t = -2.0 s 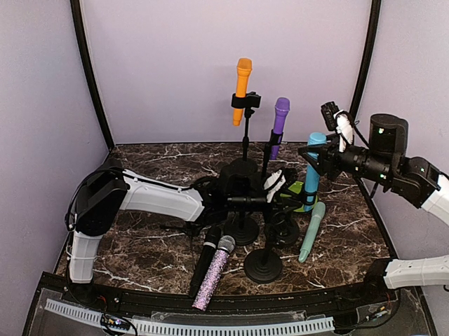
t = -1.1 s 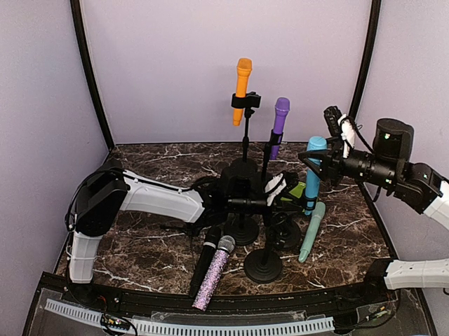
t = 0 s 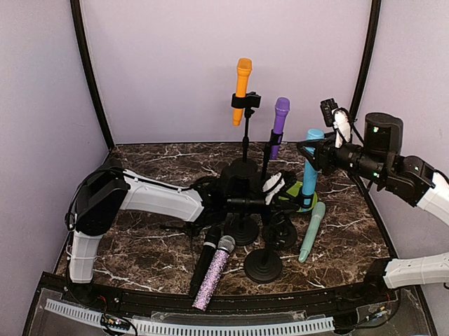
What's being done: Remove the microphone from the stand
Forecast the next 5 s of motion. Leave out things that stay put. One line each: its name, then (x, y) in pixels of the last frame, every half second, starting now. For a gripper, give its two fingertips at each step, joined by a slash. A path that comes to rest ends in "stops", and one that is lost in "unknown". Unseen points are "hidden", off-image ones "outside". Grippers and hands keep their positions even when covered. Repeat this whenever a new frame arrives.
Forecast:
blue microphone: (311, 169) (314, 160) (336, 130) (342, 158) (342, 199) (338, 227) (333, 235) (329, 238) (327, 241) (330, 244) (334, 246)
robot's left gripper: (296, 203)/(298, 210) (294, 205)/(296, 212) (294, 205)/(296, 212) (294, 205)/(297, 212) (299, 206)/(301, 213) (297, 204)/(301, 218) (296, 171)/(302, 191) (213, 112)/(225, 122) (174, 141)/(186, 144) (189, 138)/(199, 141) (165, 128)/(177, 131)
robot's right gripper: (299, 143)/(310, 138) (305, 130)/(317, 127) (335, 98)/(347, 99) (340, 130)/(353, 132) (347, 172)/(358, 175) (341, 192)/(352, 197) (340, 201)/(349, 207) (336, 208)/(344, 215) (333, 211)/(346, 223) (335, 192)/(353, 206) (309, 135)/(326, 140)

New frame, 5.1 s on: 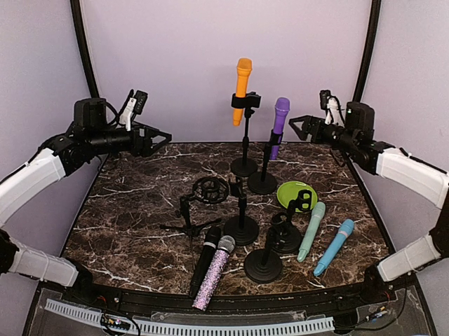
purple microphone: (279, 127) (278, 128) (275, 127) (272, 124) (283, 122) (286, 133) (285, 134) (285, 134) (287, 136) (288, 139) (288, 142)
medium black microphone stand: (265, 167) (264, 167) (261, 168) (256, 167) (263, 165) (267, 177) (266, 178) (266, 179) (268, 181) (268, 184) (266, 186)
robot's left gripper: (159, 132)/(171, 138) (148, 151)/(162, 160) (144, 146)/(158, 155) (175, 148)/(188, 159) (239, 143)/(251, 156) (265, 144)/(277, 156) (270, 150)/(276, 157) (271, 155)/(275, 159) (275, 157)/(278, 162) (273, 161)/(276, 166) (272, 163)/(275, 168)
robot's right gripper: (290, 122)/(307, 125) (267, 114)/(283, 114) (266, 114)/(275, 114) (265, 103)/(277, 104) (276, 110)/(289, 111) (280, 115)/(292, 116) (278, 115)/(291, 116) (276, 115)/(288, 116) (275, 120)/(287, 117) (278, 122)/(290, 122) (282, 123)/(295, 125)

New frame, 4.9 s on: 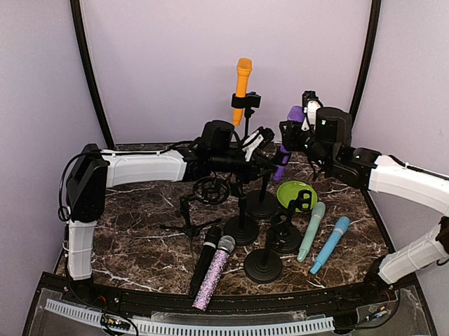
purple microphone: (288, 143) (288, 141) (286, 141) (286, 140) (289, 138) (291, 137) (290, 137) (288, 135) (288, 135) (290, 135) (293, 135)
robot's right gripper: (280, 124)/(293, 125) (283, 122)/(295, 124) (277, 124)/(290, 123) (274, 124)/(286, 121) (277, 122)/(290, 120) (286, 119)/(298, 121) (286, 117)/(299, 121) (279, 119)/(291, 118) (273, 120)/(284, 116) (279, 120)/(289, 117) (287, 118)/(298, 118)

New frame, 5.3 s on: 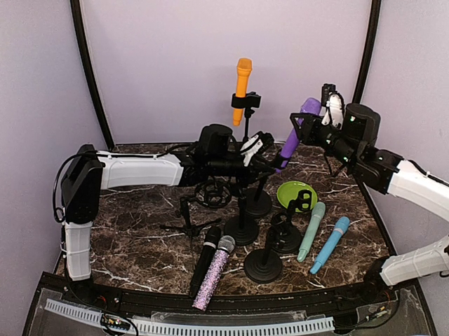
blue microphone: (330, 244) (330, 244) (330, 244) (330, 244) (330, 244) (330, 244) (330, 244) (330, 244) (330, 244) (335, 247) (341, 250)
purple microphone: (295, 134) (307, 131) (319, 128) (332, 125) (338, 153) (338, 172) (340, 185) (334, 204) (328, 224) (325, 233) (323, 238)
robot's left gripper: (269, 165)/(272, 170) (265, 167)/(268, 172) (265, 166)/(268, 172) (269, 167)/(273, 172) (271, 167)/(274, 172) (270, 166)/(274, 172) (267, 157)/(275, 168) (250, 139)/(260, 152) (195, 142)/(207, 149) (185, 149)/(197, 158) (183, 152)/(195, 162)
robot's right gripper: (293, 115)/(304, 117) (301, 89)/(311, 93) (309, 88)/(321, 91) (329, 105)/(340, 108) (335, 133)/(347, 136) (335, 154)/(347, 157) (337, 164)/(349, 168) (339, 179)/(350, 184) (330, 199)/(340, 205) (327, 212)/(336, 218) (327, 214)/(336, 222)

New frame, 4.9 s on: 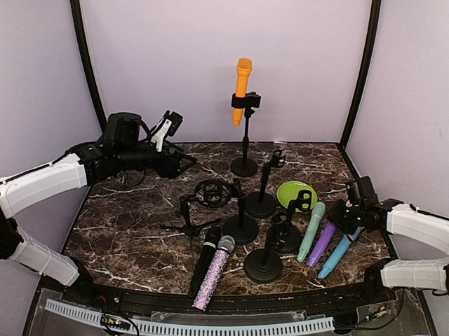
orange microphone: (241, 91) (241, 91) (241, 91) (241, 91) (241, 91) (241, 91) (242, 91) (242, 91) (240, 93) (229, 99) (211, 108)
tall black microphone stand: (246, 136) (246, 136) (246, 136) (246, 136) (246, 136) (246, 136) (246, 136) (246, 137) (244, 140) (234, 148) (221, 156)
robot's left gripper: (183, 151)/(195, 161) (181, 155)/(194, 165) (180, 156)/(193, 166) (188, 121)/(202, 132) (225, 93)/(235, 100) (231, 101)/(242, 109) (235, 100)/(244, 106) (237, 97)/(243, 101) (237, 98)/(242, 103) (222, 102)/(228, 108) (204, 114)/(210, 121)
robot's right gripper: (327, 214)/(336, 221) (324, 213)/(337, 224) (326, 203)/(340, 216) (329, 183)/(348, 196) (323, 173)/(340, 181) (320, 175)/(337, 182) (320, 180)/(336, 187) (320, 180)/(336, 187) (322, 180)/(338, 187) (321, 181)/(336, 188) (314, 168)/(328, 174)

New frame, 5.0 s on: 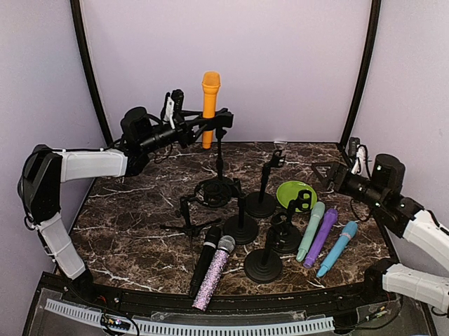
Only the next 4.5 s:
orange microphone: (209, 108) (208, 109) (209, 107) (209, 107) (209, 105) (206, 91) (194, 67) (195, 68) (193, 65) (191, 63)
tall black microphone stand: (220, 157) (218, 157) (219, 156) (219, 156) (218, 155) (216, 146) (214, 129) (210, 136) (206, 135) (206, 133)
black tripod stand with shock mount: (199, 208) (199, 208) (199, 208) (199, 208) (199, 208) (199, 208) (199, 208) (200, 213) (199, 216) (183, 219)
robot's left gripper: (203, 114)/(209, 121) (201, 115)/(207, 121) (199, 105)/(210, 116) (202, 105)/(213, 116) (207, 110)/(213, 116) (204, 92)/(210, 98) (194, 69)/(197, 74) (196, 73)/(198, 77) (193, 69)/(194, 73) (189, 67)/(192, 71)
robot's right gripper: (312, 166)/(327, 172) (278, 142)/(295, 146) (253, 130)/(272, 133) (242, 130)/(262, 132) (243, 131)/(262, 131) (237, 133)/(252, 128) (223, 140)/(234, 136) (207, 135)/(212, 131) (201, 130)/(205, 128) (200, 127)/(202, 126)

